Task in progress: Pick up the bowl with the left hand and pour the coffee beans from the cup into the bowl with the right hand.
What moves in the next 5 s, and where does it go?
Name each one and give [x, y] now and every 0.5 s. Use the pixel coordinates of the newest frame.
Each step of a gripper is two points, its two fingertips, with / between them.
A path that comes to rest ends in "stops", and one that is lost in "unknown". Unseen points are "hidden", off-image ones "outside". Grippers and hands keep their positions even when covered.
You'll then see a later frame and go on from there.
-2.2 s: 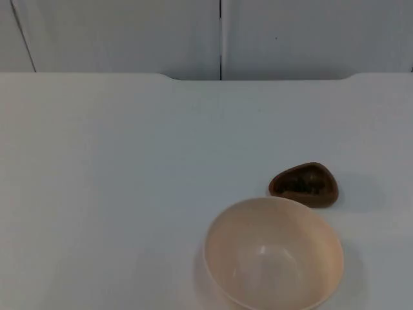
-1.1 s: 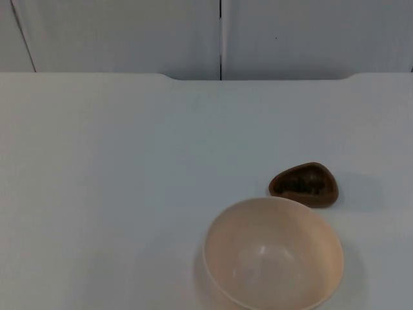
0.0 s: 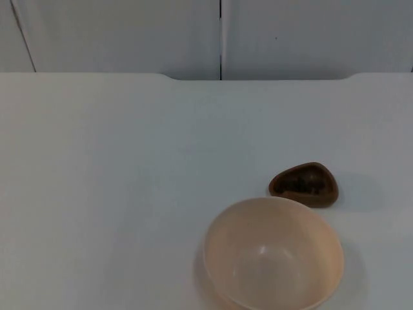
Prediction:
robot's left gripper: outside outside outside outside/[26, 92] [42, 140]/[110, 140] [91, 160]/[159, 164] [129, 169]/[196, 182] [148, 179]/[216, 190] [156, 191]/[224, 199] [158, 192]/[226, 199] [159, 193]/[227, 198]

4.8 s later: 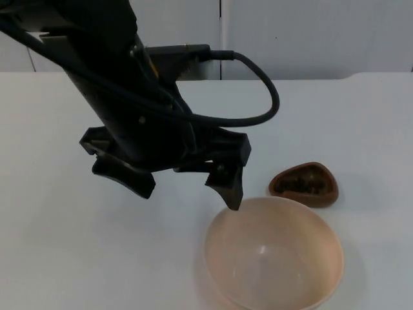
pale pink bowl: [274, 256] [274, 256] [274, 256] [274, 256] [274, 256] [274, 256] [274, 256] [272, 256] [267, 248] [266, 226] [205, 182]
robot's left gripper: [159, 192]/[226, 199] [150, 193]/[220, 191] [152, 195]/[223, 201] [131, 226]/[199, 244] [166, 221]/[233, 236] [169, 231]/[236, 239] [177, 228]/[243, 234] [177, 230]/[228, 234] [203, 234]/[210, 234] [206, 223]/[208, 223] [143, 166]/[144, 166]

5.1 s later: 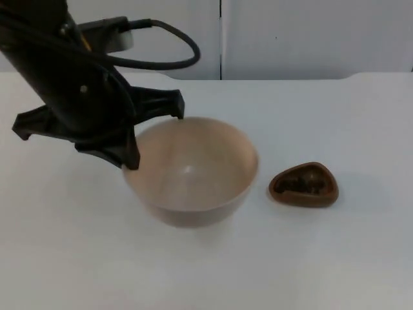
pale pink bowl: [190, 172] [187, 168] [184, 172] [185, 171] [187, 169] [187, 169] [187, 169] [187, 168] [189, 166] [191, 161] [192, 160]
robot's left gripper: [134, 163]/[135, 162] [128, 160]/[129, 160] [126, 163]/[127, 163] [126, 164]/[127, 164] [128, 160]/[129, 160] [128, 160]/[129, 160] [128, 160]/[129, 160] [129, 161]/[130, 160] [130, 160]/[131, 160] [132, 156]/[134, 155] [133, 153]/[134, 153]
robot's right gripper: outside outside outside outside outside outside outside [360, 57]/outside [332, 103]/[390, 92] [315, 138]/[368, 128] [318, 158]/[369, 149]

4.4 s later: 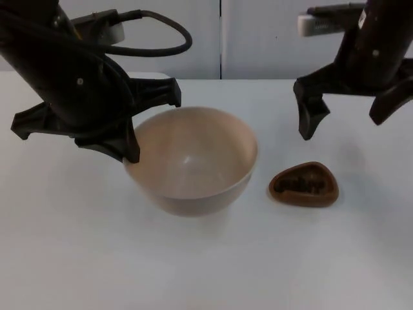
brown wooden cup: [304, 185] [304, 185] [304, 185] [304, 185] [304, 185] [304, 185] [308, 182] [309, 178] [343, 110] [359, 34] [335, 3]
coffee beans: [299, 186] [299, 186] [299, 186] [299, 186] [299, 186] [299, 186] [303, 183] [305, 179] [338, 112] hidden hidden
robot's right gripper: [318, 129]/[371, 119] [317, 156]/[368, 146] [321, 167]/[374, 164] [318, 189]/[369, 188] [315, 182]/[362, 181] [320, 181]/[356, 181] [330, 180]/[343, 180] [335, 178]/[342, 178] [370, 114]/[378, 113] [400, 29]/[409, 28] outside

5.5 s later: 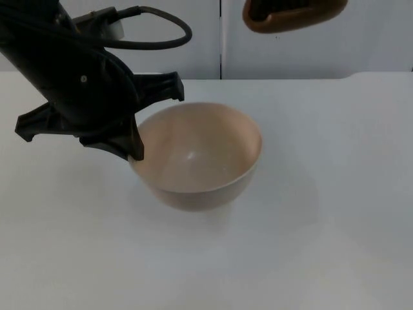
pale pink bowl: [196, 156] [197, 156] [198, 155] [199, 154] [201, 151] [204, 147] [206, 144] [207, 142] stops
brown wooden cup: [296, 6] [271, 27] [261, 28] [256, 21] [254, 16] [254, 12] [253, 8] [248, 6] [243, 5] [238, 3] [233, 3]
coffee beans: [284, 7] [262, 31] [251, 33] [245, 28] [244, 25] [243, 22] [239, 35] [229, 81] [219, 127] [209, 161] [201, 167]
robot's left gripper: [137, 154]/[138, 153] [137, 154]/[138, 153] [139, 154]/[140, 153] [139, 153]/[140, 153] [140, 153]/[141, 152] [145, 151]/[146, 151] [147, 147]/[148, 146] [148, 145]/[149, 145] stops

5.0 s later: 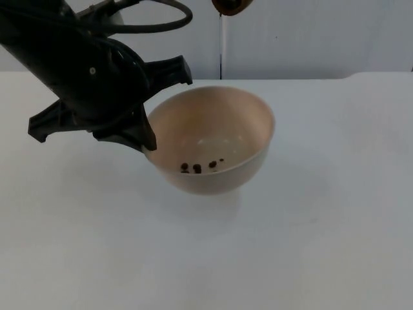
brown wooden cup: [233, 3] [228, 1] [230, 4] [222, 4] [219, 3] [217, 2] [207, 1] [210, 3] [244, 3] [247, 10] [248, 12]

